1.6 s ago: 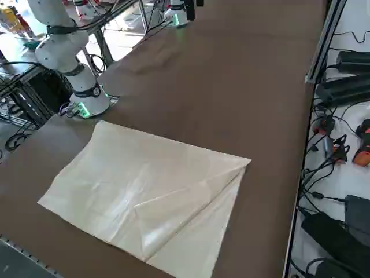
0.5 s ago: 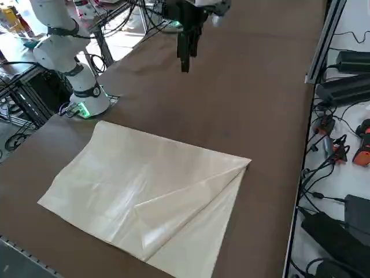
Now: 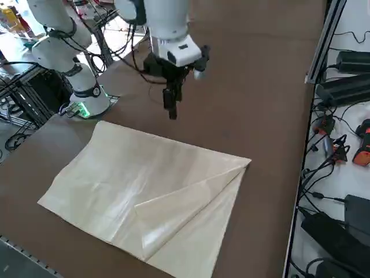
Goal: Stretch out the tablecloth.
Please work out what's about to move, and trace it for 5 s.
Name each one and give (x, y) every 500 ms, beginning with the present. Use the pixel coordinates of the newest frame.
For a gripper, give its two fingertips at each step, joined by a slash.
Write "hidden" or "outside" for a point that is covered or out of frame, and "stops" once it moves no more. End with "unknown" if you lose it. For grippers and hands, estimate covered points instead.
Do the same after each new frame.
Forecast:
gripper: (173, 118)/(179, 100) (157, 162)/(158, 143) (162, 182)/(156, 166) (159, 196)/(151, 181) (154, 205)/(147, 189) (149, 212)/(142, 196) (149, 213)/(144, 202) (152, 213)/(148, 205) (156, 207)/(155, 206) (171, 192)/(171, 192) (186, 171)/(186, 171)

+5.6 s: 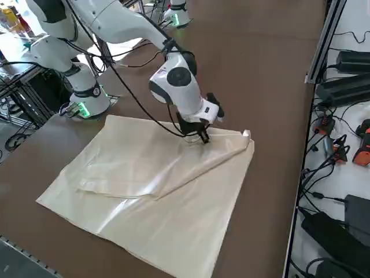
beige tablecloth: (156, 188) (157, 186) (159, 184) (159, 183) (160, 182) (160, 181) (161, 180) (162, 179) (162, 178) stops
gripper: (204, 142)/(204, 141) (213, 127)/(213, 127) (221, 116)/(221, 116) (232, 112)/(232, 112) (243, 110)/(243, 110) (247, 111)/(247, 111) (250, 109)/(250, 109) (255, 107)/(255, 106) (255, 107)/(255, 106) (258, 107)/(258, 107) (259, 105)/(260, 105)

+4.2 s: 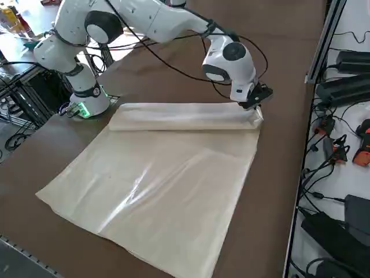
beige tablecloth: (162, 177) (163, 176) (163, 175) (164, 174) (165, 172) stops
gripper: (257, 107)/(257, 107) (258, 107)/(258, 106) (260, 105)/(261, 105) (264, 102)/(265, 102) (267, 101)/(268, 100) (267, 94)/(268, 93) (268, 94)/(269, 93) (268, 93)/(269, 93) (268, 93)/(269, 93) (267, 96)/(268, 96) (267, 96)/(268, 96)

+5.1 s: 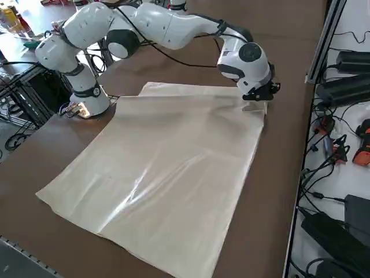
gripper: (267, 97)/(268, 97) (266, 98)/(267, 98) (268, 94)/(269, 94) (268, 90)/(269, 90) (269, 92)/(270, 92) (270, 96)/(273, 97) (264, 95)/(279, 97) (268, 91)/(287, 90) (273, 90)/(295, 81) (265, 107)/(283, 90) (258, 113)/(271, 95)

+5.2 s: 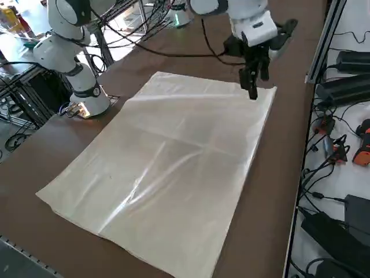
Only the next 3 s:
gripper: (254, 100)/(266, 82) (225, 70)/(237, 55) (204, 61)/(217, 47) (184, 45)/(198, 32) stops

